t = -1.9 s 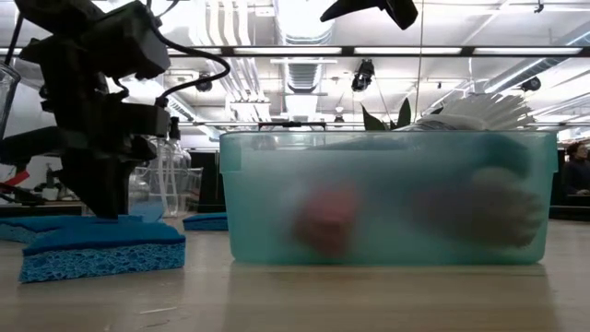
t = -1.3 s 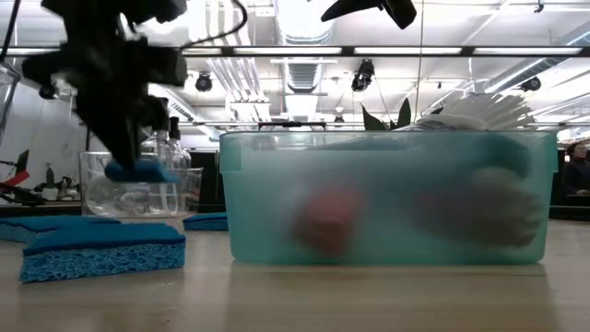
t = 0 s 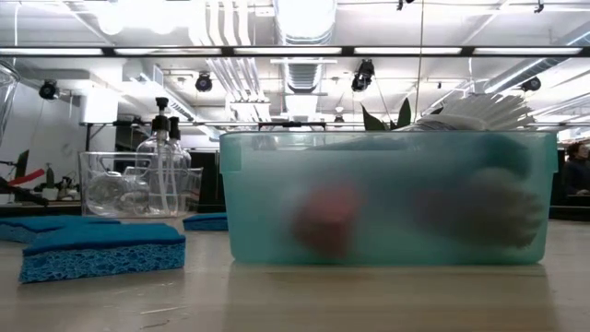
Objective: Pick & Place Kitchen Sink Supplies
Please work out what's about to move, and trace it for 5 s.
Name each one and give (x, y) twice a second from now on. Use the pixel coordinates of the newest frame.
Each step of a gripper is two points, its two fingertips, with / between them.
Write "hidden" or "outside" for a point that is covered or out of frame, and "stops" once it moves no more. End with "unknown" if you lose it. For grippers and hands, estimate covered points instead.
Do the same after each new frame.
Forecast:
blue sponge: (53, 229) (53, 229) (53, 229) (53, 229) (53, 229) (53, 229) (53, 229) (53, 227) (68, 170) (103, 42) hidden
robot's left gripper: outside outside outside outside (64, 84)/(83, 73) (37, 173)/(57, 163) (20, 217)/(41, 208) (36, 226)/(42, 223) (58, 187)/(59, 187) (88, 46)/(88, 46) outside

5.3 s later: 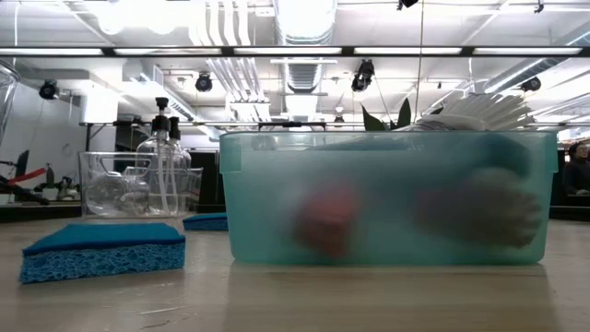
blue sponge: (217, 222) (217, 222) (217, 222) (217, 222) (217, 222) (217, 222) (217, 222) (219, 222) (217, 222) (168, 131) (107, 18)
robot's left gripper: outside outside outside outside (148, 57)/(169, 38) (175, 141)/(199, 129) (185, 198)/(211, 186) (190, 226)/(216, 216) (201, 221)/(203, 221) (165, 175)/(165, 175) (83, 24)/(83, 24)

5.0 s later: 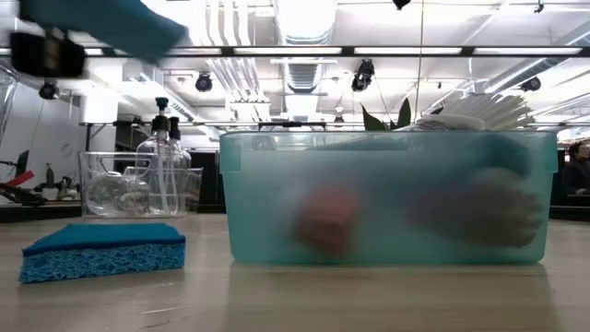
blue sponge: (103, 252) (103, 252) (103, 252) (103, 252) (103, 252) (103, 252) (103, 252) (104, 250) (96, 239) (112, 231) hidden
robot's left gripper: (83, 24)/(83, 24) outside outside outside outside (147, 44)/(156, 3) (150, 150)/(160, 126) (136, 223)/(139, 209) (135, 239)/(134, 233) (149, 200)/(149, 200) (88, 20)/(88, 20)

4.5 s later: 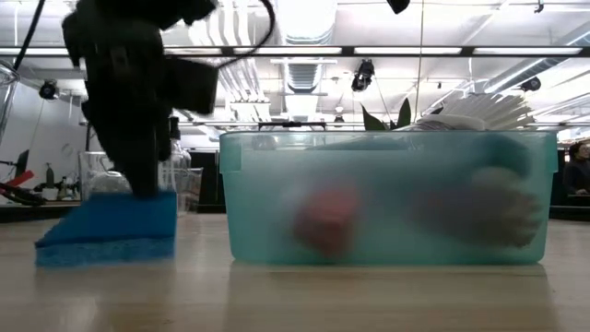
robot's left gripper: (149, 200)/(149, 200) (88, 20)/(88, 20) outside outside outside (160, 2)/(159, 2) (199, 31)/(199, 31) (151, 32)/(151, 32) (133, 47)/(133, 47) (131, 65)/(131, 65) (141, 78)/(141, 78)
robot's right gripper: outside outside outside outside outside (295, 4)/(295, 4) (340, 33)/(340, 33) (391, 45)/(391, 45) (436, 58)/(436, 58) (455, 89)/(455, 89) (452, 99)/(452, 99)

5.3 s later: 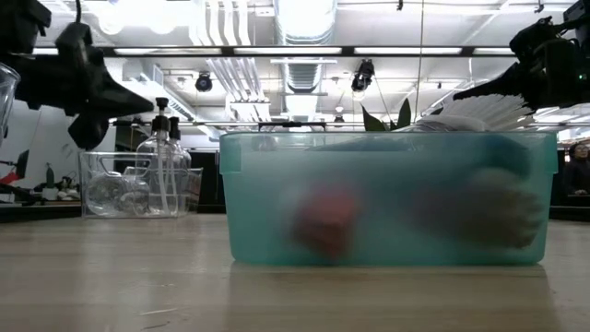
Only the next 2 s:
robot's left gripper: (148, 111)/(148, 111) (148, 122)/(148, 122) stops

